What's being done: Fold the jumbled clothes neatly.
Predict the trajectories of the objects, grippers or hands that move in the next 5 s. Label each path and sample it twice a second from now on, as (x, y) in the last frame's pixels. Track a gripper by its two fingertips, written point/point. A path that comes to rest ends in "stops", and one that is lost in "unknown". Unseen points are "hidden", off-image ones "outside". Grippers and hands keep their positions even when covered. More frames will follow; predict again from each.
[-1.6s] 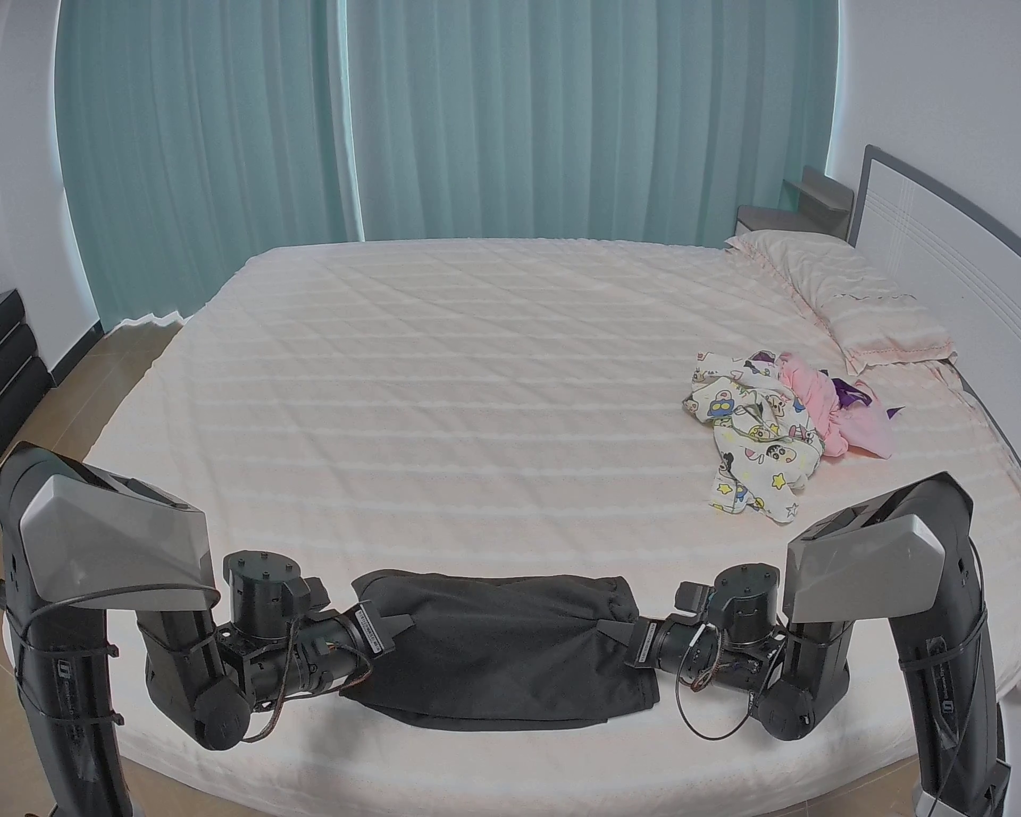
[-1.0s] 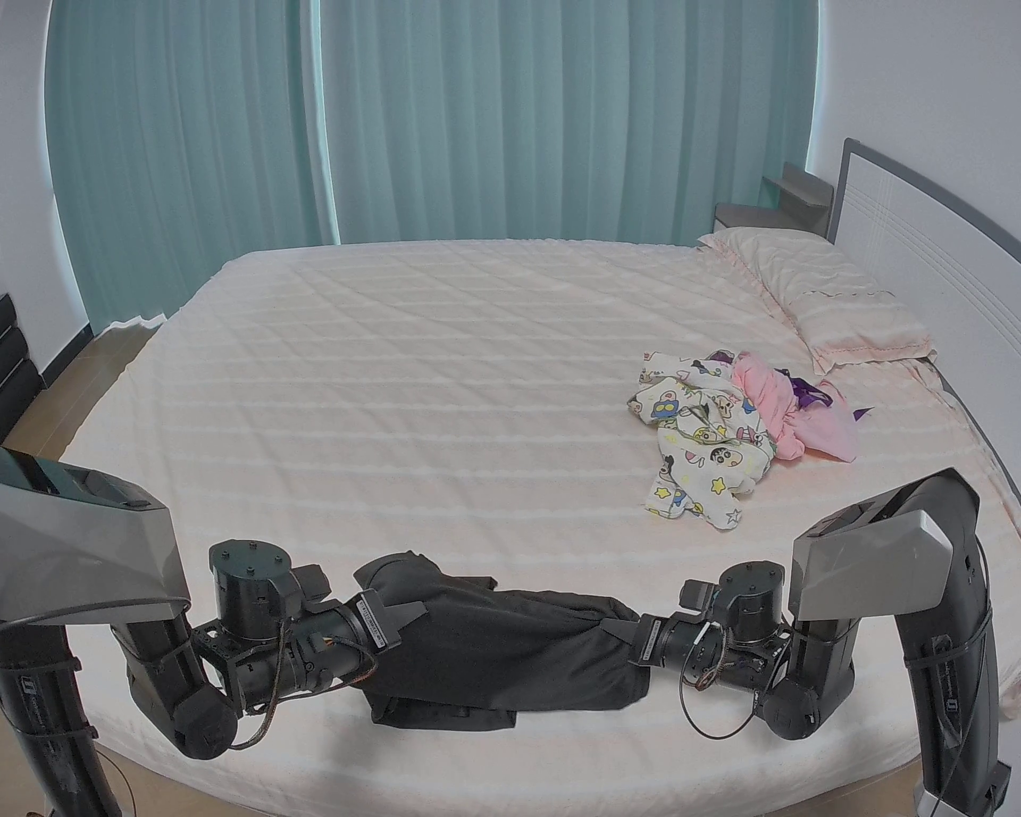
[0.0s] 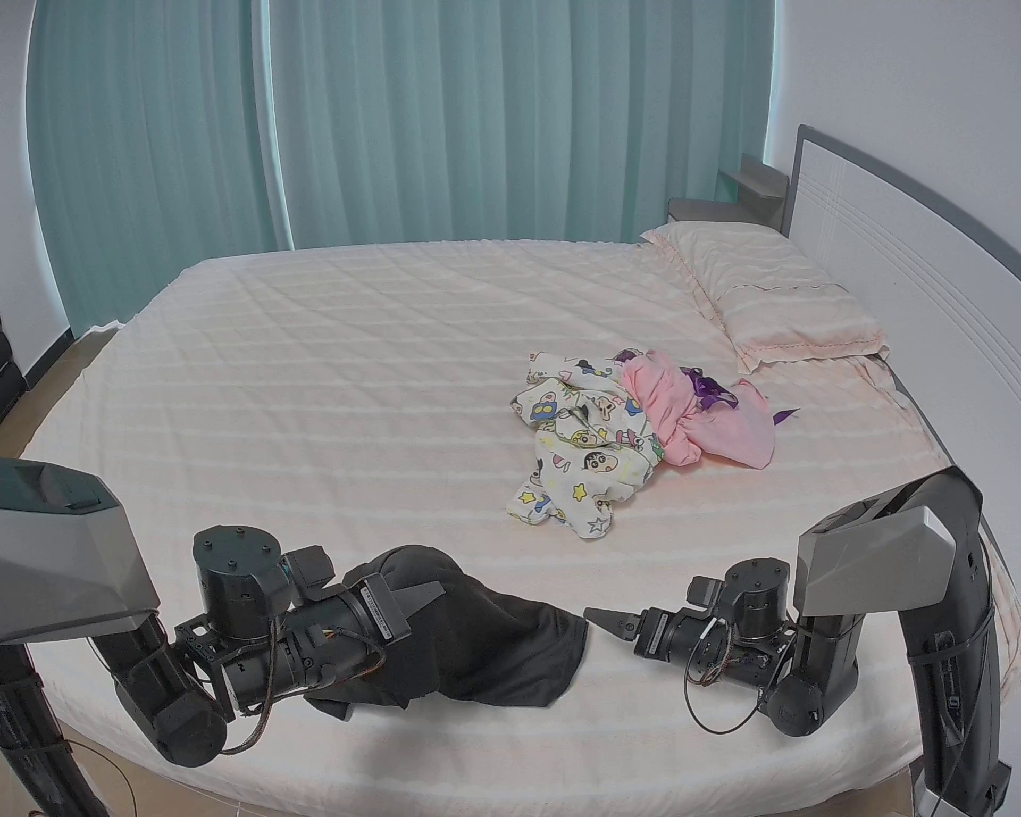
black garment: (436, 637) (497, 590) (515, 589) (475, 647) (464, 660) (455, 670) (455, 670) (455, 670) (455, 668) (455, 638) (455, 615)
robot's left gripper: (431, 590)/(436, 587) (476, 550)/(482, 547) (514, 520)/(521, 516) (373, 599)/(378, 597) (328, 668)/(334, 667) (293, 672)/(348, 655) (306, 659)/(356, 630) (308, 666)/(360, 637) (295, 668)/(339, 626) (292, 673)/(336, 631) (292, 660)/(335, 617)
robot's right gripper: (589, 609)/(637, 621) (625, 587)/(669, 605) (671, 553)/(709, 578) (682, 544)/(719, 571) (677, 551)/(715, 577) (674, 555)/(713, 581) (672, 555)/(711, 580) (670, 555)/(709, 580) (670, 557)/(709, 582) (665, 564)/(705, 588) (664, 568)/(704, 592)

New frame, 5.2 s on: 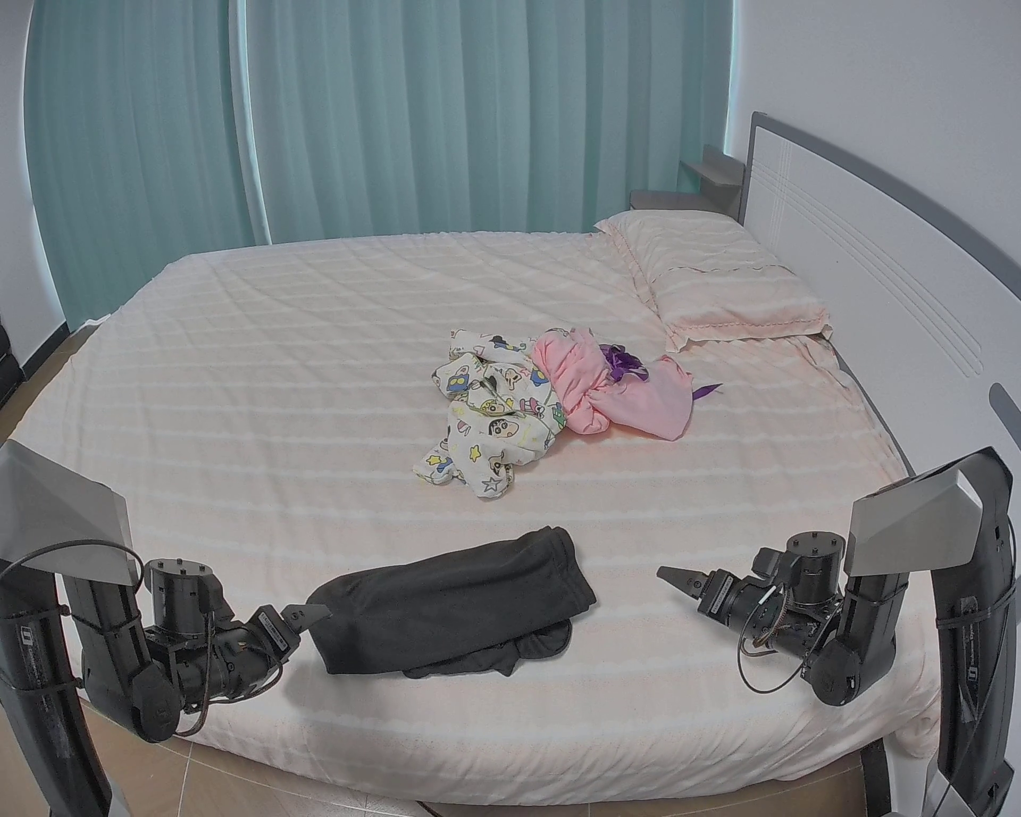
black garment: (455, 608) (488, 608) (533, 613) (531, 614) (530, 616) (528, 618) (533, 627) (539, 643) (541, 653) stops
robot's left gripper: (285, 656)/(326, 612) (281, 653)/(320, 608) (339, 679)/(395, 657) (394, 686)/(457, 691) (435, 686)/(441, 687) (423, 694)/(428, 694) (420, 691)/(424, 691) (414, 708)/(419, 708) (382, 720)/(442, 727) (367, 675)/(427, 668) (381, 636)/(439, 617)
robot's right gripper: (663, 569)/(704, 592) (660, 569)/(700, 593) (660, 567)/(701, 590) (660, 568)/(700, 591) (652, 579)/(693, 600) (622, 589)/(665, 602) (656, 624)/(659, 624) (670, 662)/(674, 662) (669, 679)/(676, 678) (662, 631)/(711, 633) (645, 554)/(690, 573)

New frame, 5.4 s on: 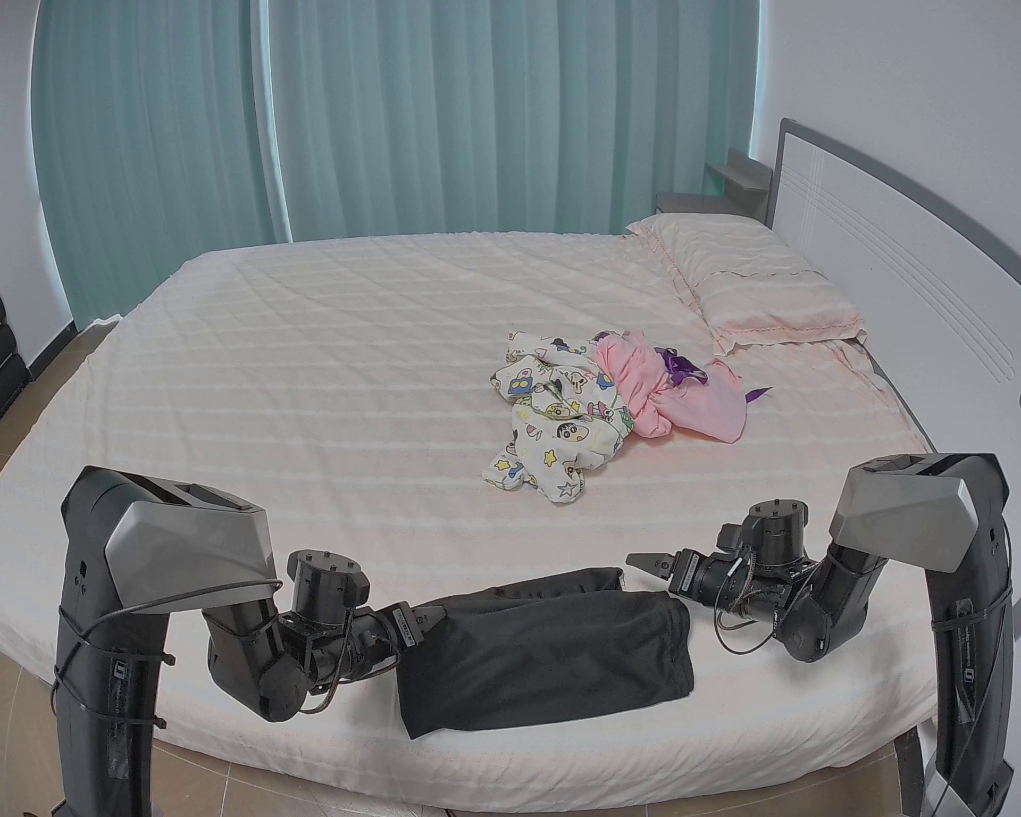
black garment: (541, 654) (536, 651) (536, 651) (536, 651) (536, 649) (534, 632) stops
robot's left gripper: (393, 629)/(440, 611) (417, 610)/(421, 607) (419, 612)/(423, 610) (419, 612)/(423, 609) (418, 610)/(423, 607) (410, 602)/(415, 599) (408, 591)/(422, 583) (369, 594)/(417, 556) (344, 584)/(382, 538) (340, 583)/(379, 536) (313, 547)/(356, 501)
robot's right gripper: (631, 556)/(675, 576) (615, 551)/(659, 573) (605, 532)/(651, 553) (589, 562)/(640, 572) (609, 570)/(612, 571) (614, 540)/(618, 541) (607, 529)/(628, 535) (618, 479)/(668, 503) (562, 529)/(618, 558) (611, 508)/(661, 541) (681, 465)/(730, 504)

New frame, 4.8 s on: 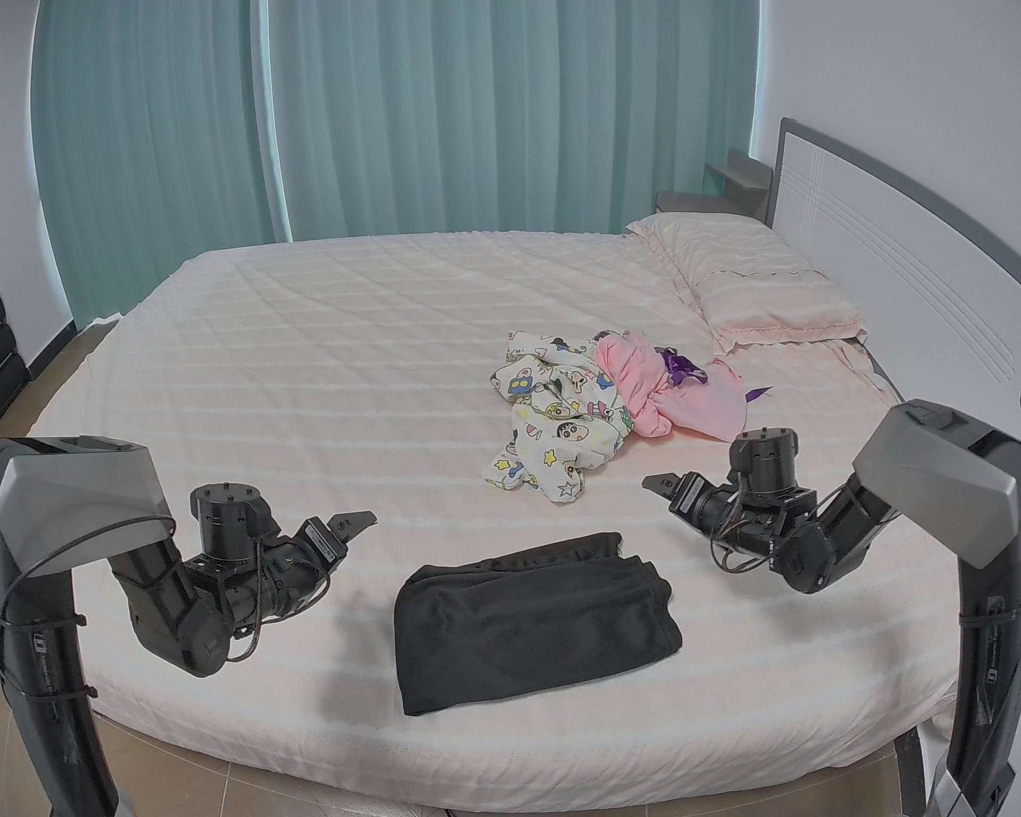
robot's left gripper: (332, 565)/(372, 518) (264, 539)/(313, 497) (157, 589)/(212, 573) (61, 631)/(123, 645) (33, 676)/(96, 691) (52, 680)/(126, 723) stops
robot's right gripper: (648, 481)/(696, 518) (757, 460)/(811, 495) (913, 533)/(954, 558) (961, 657)/(1001, 653) (978, 668)/outside (971, 676)/outside (983, 664)/outside (951, 697)/(1006, 660) stops

